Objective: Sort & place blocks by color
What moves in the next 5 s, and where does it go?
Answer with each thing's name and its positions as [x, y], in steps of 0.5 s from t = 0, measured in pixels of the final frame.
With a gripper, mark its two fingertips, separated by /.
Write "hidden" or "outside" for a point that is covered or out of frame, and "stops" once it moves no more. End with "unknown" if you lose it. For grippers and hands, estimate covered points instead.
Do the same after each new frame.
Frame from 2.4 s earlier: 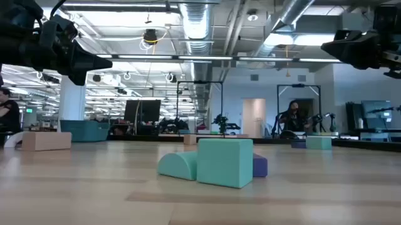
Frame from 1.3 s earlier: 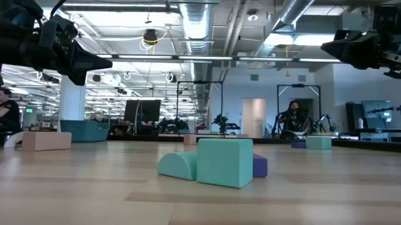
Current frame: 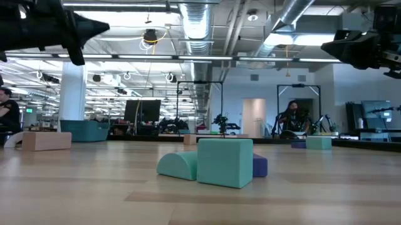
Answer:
teal rectangular block: [319, 143] [319, 143] [319, 143] [319, 143] [319, 143] [319, 143] [319, 143] [320, 143] [318, 138] [258, 89] [184, 29]
robot's left gripper: [110, 28]/[110, 28] [114, 41]/[114, 41] [123, 66]/[123, 66] [131, 58]/[132, 56] [162, 74]/[167, 67] [150, 94]/[154, 88] [147, 96]/[152, 91] [139, 105]/[145, 101] [136, 110]/[142, 106] [170, 66]/[175, 56] [180, 35]/[184, 20]
robot's right gripper: [324, 50]/[322, 50] [309, 46]/[308, 48] [298, 67]/[298, 69] [289, 74]/[291, 79] [307, 121]/[316, 121] [315, 140]/[323, 138] [313, 145]/[320, 142] [316, 145]/[322, 143] [320, 147]/[323, 147] [221, 74]/[224, 83] [176, 17]/[176, 31]

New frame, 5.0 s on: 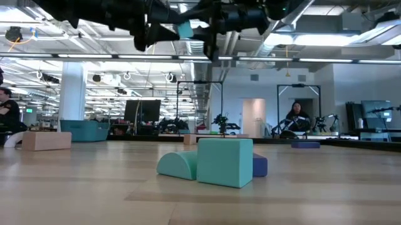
teal rectangular block: [184, 29] [182, 25] [176, 29] [145, 58] [101, 97] hidden hidden hidden hidden hidden hidden
teal cube: [225, 162] [225, 162] [225, 162] [225, 162] [225, 162] [225, 162] [225, 162] [225, 162] [225, 162] [225, 162] [209, 159]
teal half-cylinder block: [182, 165] [182, 165] [182, 165] [182, 165] [182, 165] [182, 165] [182, 165] [182, 165] [182, 165] [182, 165] [158, 162]
robot's left gripper: [180, 35]/[184, 20] [182, 25]/[185, 14] [180, 28]/[183, 24] [138, 64]/[145, 63] [89, 107]/[100, 108] [80, 119]/[96, 120] [107, 105]/[122, 99] [142, 58]/[151, 44] [133, 39]/[128, 19] [127, 74]/[103, 46] [124, 75]/[100, 44]
robot's right gripper: [176, 17]/[176, 31] [172, 8]/[172, 22] [171, 4]/[171, 23] [193, 54]/[201, 67] [210, 73]/[220, 82] [237, 105]/[247, 110] [232, 109]/[240, 116] [217, 90]/[222, 101] [231, 37]/[234, 61] [257, 67]/[262, 96] [208, 159]/[228, 157]

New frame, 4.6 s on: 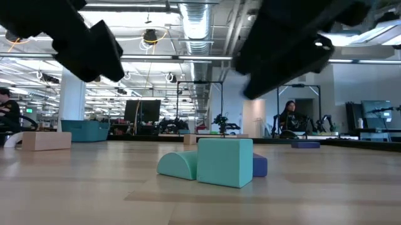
teal cube: [225, 162] [204, 159] [184, 155] [180, 153] [182, 153] [183, 153] hidden hidden hidden hidden hidden
teal half-cylinder block: [182, 165] [151, 162] [120, 158] [114, 157] stops
robot's left gripper: [124, 76]/[96, 46] [122, 80]/[98, 50] [100, 102]/[76, 79] [57, 114]/[21, 94] [51, 114]/[21, 95] [66, 109]/[48, 90] [87, 58]/[76, 27] [119, 86]/[117, 60] [155, 20]/outside [170, 7]/outside [176, 1]/outside
robot's right gripper: [240, 76]/[248, 102] [210, 164]/[229, 161] [168, 128]/[190, 130] [148, 132]/[181, 135] [168, 145]/[197, 151] [174, 146]/[186, 150] [191, 68]/[201, 76] [239, 16]/[249, 27] outside outside outside

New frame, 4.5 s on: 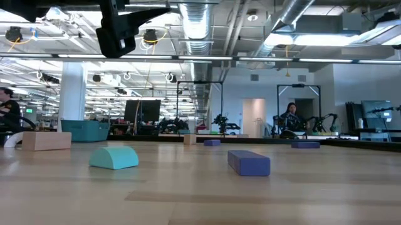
teal cube: hidden hidden hidden [148, 90] [114, 106] [98, 100] hidden hidden hidden hidden hidden
robot's left gripper: [170, 7]/outside [176, 1]/outside [188, 55]/[190, 43] [156, 97]/[161, 91] [116, 115]/[123, 113] [89, 109]/[97, 110] [86, 108]/[99, 111] [108, 109]/[117, 110] [126, 101]/[132, 101] [127, 83]/[130, 79] [113, 59]/[110, 47]
robot's right gripper: outside outside [187, 10]/[194, 14] [225, 58]/[229, 64] [221, 87]/[225, 94] [200, 81]/[203, 91] [197, 81]/[201, 93] [196, 76]/[199, 91] [185, 54]/[191, 74] [189, 6]/[199, 37] [128, 22]/[152, 62]

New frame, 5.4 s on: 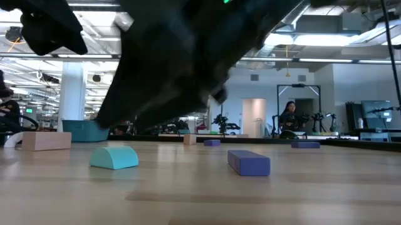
teal half-cylinder block: [114, 157] [114, 157] [115, 156] [116, 152] [118, 152] [120, 151] [114, 151] [77, 153] [41, 154] [16, 152] [37, 140]
robot's left gripper: [86, 53]/[81, 36] [79, 65]/[81, 52] [81, 65]/[84, 51] [77, 60]/[82, 42] [81, 64]/[85, 48] [83, 67]/[88, 53] [86, 66]/[91, 53] [61, 75]/[62, 61] outside outside/[26, 141] outside/[24, 166]
robot's right gripper: [100, 125]/[137, 129] [103, 146]/[136, 148] [118, 169]/[143, 167] [146, 139]/[147, 140] [144, 113]/[150, 114] [104, 112]/[132, 120] [104, 153]/[135, 153] [79, 138]/[113, 146] [89, 72]/[129, 91] [135, 54]/[165, 70] [170, 64]/[190, 70]

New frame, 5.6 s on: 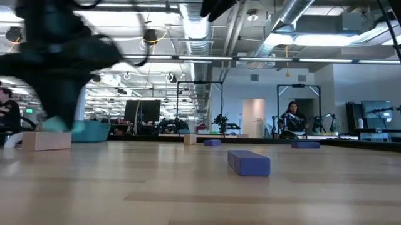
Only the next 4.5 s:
teal half-cylinder block: [63, 124] [112, 91] [100, 103] hidden hidden hidden hidden hidden hidden hidden
purple rectangular block: [305, 145] [305, 145] [305, 145] [305, 145] [305, 145] [308, 145] [317, 105] hidden hidden hidden
robot's left gripper: [64, 125]/[73, 126] [107, 93]/[115, 94] [95, 104]/[104, 106] [97, 104]/[109, 106] [123, 100]/[132, 101] [130, 98]/[140, 99] [152, 91]/[162, 89] [183, 68]/[193, 61] [170, 71]/[179, 64] [163, 70]/[171, 66]
robot's right gripper: [204, 19]/[212, 24] [218, 56]/[224, 65] [244, 95]/[253, 101] [278, 115]/[278, 116] [311, 147]/[303, 145] [305, 149]/[303, 148] [299, 102]/[299, 103] outside outside outside

